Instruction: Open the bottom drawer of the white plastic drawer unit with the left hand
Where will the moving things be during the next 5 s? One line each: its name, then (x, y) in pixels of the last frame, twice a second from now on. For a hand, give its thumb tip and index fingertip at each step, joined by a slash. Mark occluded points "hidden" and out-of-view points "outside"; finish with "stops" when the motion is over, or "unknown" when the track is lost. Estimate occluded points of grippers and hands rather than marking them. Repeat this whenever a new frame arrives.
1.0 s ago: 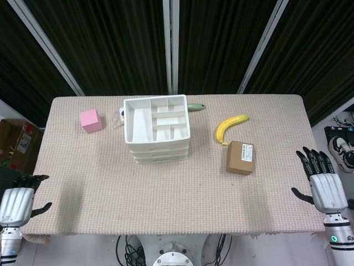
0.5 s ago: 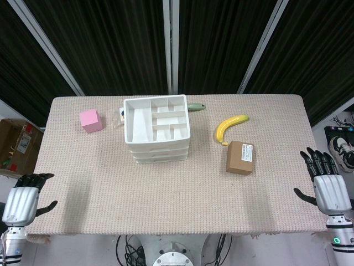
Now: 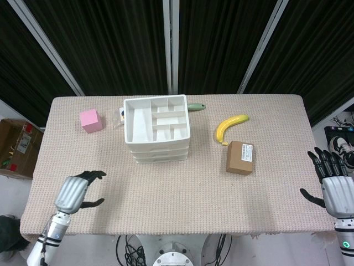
clear plastic bottom drawer: (160, 146) (160, 146) (160, 146) (160, 146) (160, 146) (162, 147) (162, 149) (163, 153) (163, 155) (163, 155) (164, 159)
left robot hand: (103, 199)/(106, 175) (146, 194)/(148, 176) (162, 187)/(161, 169) (168, 176)/(165, 162) (170, 169)/(168, 160) (171, 166)/(171, 160) (168, 166)/(172, 160) (167, 173)/(171, 166) (165, 181)/(166, 170) (160, 186)/(162, 169) (157, 185)/(162, 168)

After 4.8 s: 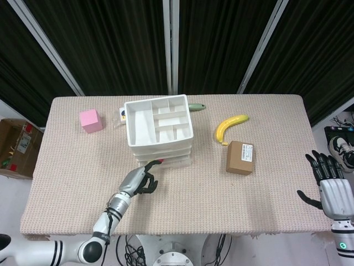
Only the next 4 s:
clear plastic bottom drawer: (163, 155) (165, 164) (167, 171) stops
small yellow cube: hidden hidden (169, 169) (171, 172) (171, 173) (170, 174) (143, 172) (120, 176) (113, 184)
pink bottle cap: (160, 160) (161, 169) (163, 178) (165, 181) (166, 181) hidden hidden (164, 183) (164, 183)
left robot hand: (157, 181)/(161, 162) (157, 190)/(163, 176) (158, 199)/(165, 186) (162, 194)/(170, 180) (165, 182)/(174, 168) (167, 180)/(173, 167) (143, 178)/(146, 166) (120, 182)/(122, 167) (113, 190)/(116, 170)
right robot hand: (298, 191)/(306, 155) (299, 191)/(307, 155) (300, 191)/(308, 155) (302, 192)/(311, 156) (304, 193)/(314, 157) (305, 193)/(316, 157) (304, 192)/(314, 156) (302, 192)/(312, 156) (301, 192)/(310, 156)

